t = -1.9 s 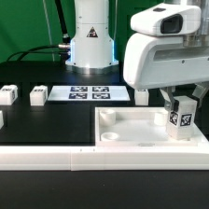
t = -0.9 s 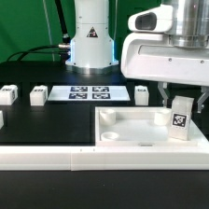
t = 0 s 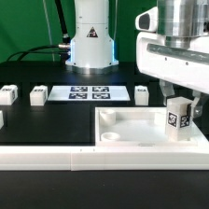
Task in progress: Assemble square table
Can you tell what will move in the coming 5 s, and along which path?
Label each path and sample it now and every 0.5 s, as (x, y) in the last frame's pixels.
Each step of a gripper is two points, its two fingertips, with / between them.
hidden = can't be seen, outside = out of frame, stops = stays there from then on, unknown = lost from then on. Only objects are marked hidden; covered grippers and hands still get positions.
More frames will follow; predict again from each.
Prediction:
gripper: (175, 108)/(189, 113) (166, 107)/(205, 114) (168, 109)/outside (167, 111)/(206, 108) (165, 114)/(198, 107) (171, 113)/(190, 109) (173, 112)/(189, 110) (171, 110)/(190, 112) (173, 109)/(189, 113) (173, 109)/(188, 114) (165, 106)/(204, 113)

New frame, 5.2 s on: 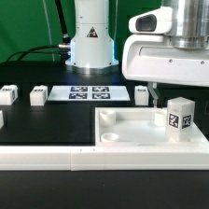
white table leg with tags: (180, 121) (180, 121) (180, 121) (180, 121) (179, 121) (176, 121) (173, 121) (172, 121) stops
white square tabletop: (141, 129) (141, 129) (141, 129) (141, 129) (141, 129) (139, 128) (137, 127) (136, 128) stops
gripper: (164, 108)/(205, 112) (164, 110)/(204, 109) (163, 113)/(198, 108) (169, 113)/(190, 108) (171, 112)/(187, 109) (171, 110)/(189, 111) (164, 110)/(182, 112) (159, 102)/(196, 105) (157, 96)/(198, 98) (150, 99)/(190, 98) (147, 99)/(186, 98)

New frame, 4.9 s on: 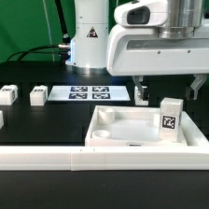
gripper: (148, 99)/(187, 98) (138, 98)/(174, 97) (133, 96)/(167, 95) (135, 93)/(166, 92) (135, 91)/(164, 90) (133, 91)/(161, 90) (134, 91)/(161, 90) (133, 91)/(160, 90) (126, 88)/(153, 88) (127, 86)/(153, 87) (126, 90)/(152, 92)

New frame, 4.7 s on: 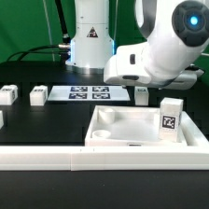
white table leg with tags: (141, 95) (140, 95) (139, 95) (138, 94) (137, 84) (136, 73) (139, 74) (142, 72) (143, 73) (143, 73) (136, 74)
gripper: (128, 87)/(154, 89) (126, 92)/(151, 94) (131, 93)/(145, 94) (132, 93)/(144, 94) (131, 79)/(143, 80) (129, 71)/(142, 71) (131, 71)/(145, 71) (134, 69)/(148, 68) (135, 68)/(150, 68) (134, 68)/(150, 67) (126, 67)/(142, 67)

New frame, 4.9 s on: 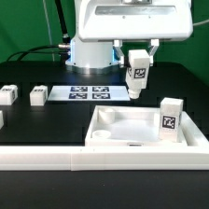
white table leg with tags: (137, 73) (129, 78) (120, 83) (113, 87) (111, 87) (105, 88) (99, 89) (103, 95) (106, 103) (108, 107) (106, 109)
gripper: (128, 66)/(144, 66) (115, 73)/(131, 73) (101, 77)/(118, 78) (102, 79)/(119, 80) (97, 81)/(115, 81) (90, 81)/(108, 81) (87, 82)/(105, 83) (91, 87)/(109, 88) (95, 96)/(113, 97) (96, 100)/(113, 101) (96, 101)/(113, 101)

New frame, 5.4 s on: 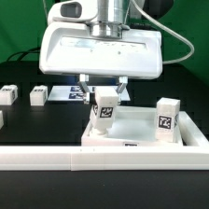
white table leg with tags: (168, 121) (159, 121) (158, 121) (158, 121) (158, 121) (158, 121) (158, 121) (158, 121) (158, 121) (158, 121) (163, 118)
white square tabletop: (133, 127) (124, 127) (123, 127) (123, 127) (123, 127) (123, 127) (123, 127) (123, 127) (123, 127) (123, 127) (127, 127)
white table leg with tags: (104, 111) (96, 113) (96, 112) (94, 113) (92, 113) (90, 114) (90, 114) (90, 114) (90, 114) (90, 114) (96, 115)
gripper: (93, 104)/(110, 104) (85, 106)/(102, 107) (84, 105)/(101, 107) (74, 104)/(111, 107) (72, 102)/(110, 105) (70, 92)/(109, 95) (71, 101)/(111, 100) (71, 105)/(111, 102) (68, 106)/(107, 104) (80, 105)/(98, 104) (85, 106)/(103, 106)

